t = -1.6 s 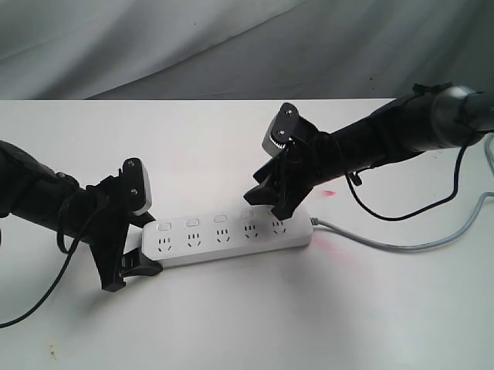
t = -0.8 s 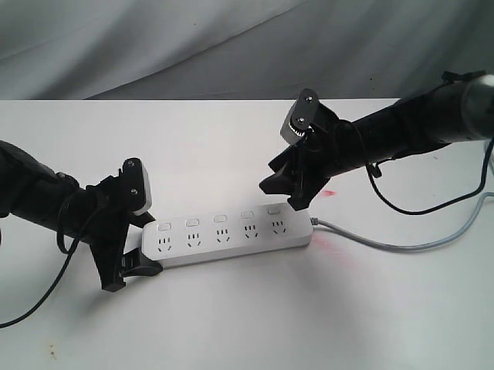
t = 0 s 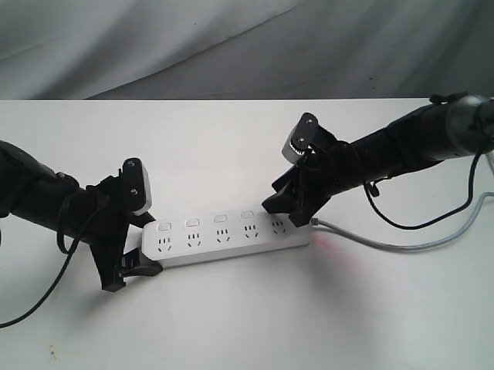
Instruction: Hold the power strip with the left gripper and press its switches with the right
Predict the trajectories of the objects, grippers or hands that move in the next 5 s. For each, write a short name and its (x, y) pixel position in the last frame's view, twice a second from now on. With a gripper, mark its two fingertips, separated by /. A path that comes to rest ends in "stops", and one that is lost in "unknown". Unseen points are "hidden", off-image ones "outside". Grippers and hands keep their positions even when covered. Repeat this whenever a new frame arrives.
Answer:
robot's right gripper: (269, 208)/(278, 188) (270, 208)/(279, 188) (271, 210)/(279, 190) (277, 206)/(286, 187) (275, 210)/(284, 191) (268, 195)/(277, 174) (273, 160)/(283, 136) (348, 170)/(370, 130) (412, 230)/(417, 221) (418, 219)/(418, 219) (459, 176)/(459, 176)

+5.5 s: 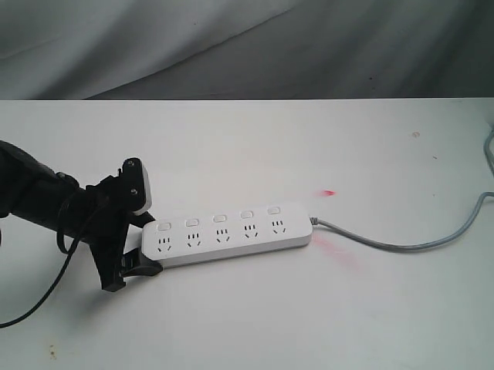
robot's left gripper: (142, 222)/(151, 260) (142, 222)/(151, 260) (142, 222)/(151, 260) (142, 222)/(151, 260) (142, 222)/(151, 260) (142, 222)/(151, 260) (141, 222)/(150, 260) (129, 194)/(146, 247) (41, 88)/(93, 153) outside outside

